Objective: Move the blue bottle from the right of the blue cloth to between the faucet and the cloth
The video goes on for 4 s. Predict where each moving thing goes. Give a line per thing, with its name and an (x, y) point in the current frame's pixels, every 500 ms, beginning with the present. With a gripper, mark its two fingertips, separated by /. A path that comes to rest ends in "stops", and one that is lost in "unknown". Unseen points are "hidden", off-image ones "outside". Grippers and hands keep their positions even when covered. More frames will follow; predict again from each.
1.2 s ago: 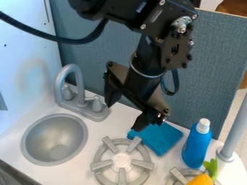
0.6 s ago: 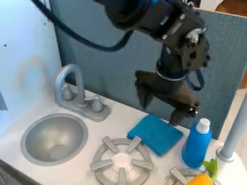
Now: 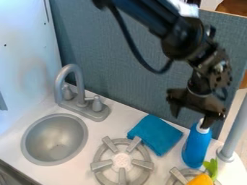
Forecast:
blue bottle with white cap: (197, 144) (197, 144) (198, 143) (198, 136) (182, 118) (152, 109) (123, 100) (125, 111) (125, 111)
black robot gripper: (176, 117)/(203, 128) (188, 126)/(212, 136) (195, 123)/(214, 130) (196, 116)/(213, 122) (177, 98)/(194, 103) (147, 90)/(162, 95) (116, 83)/(130, 87) (117, 94)/(130, 97) (114, 95)/(129, 98)

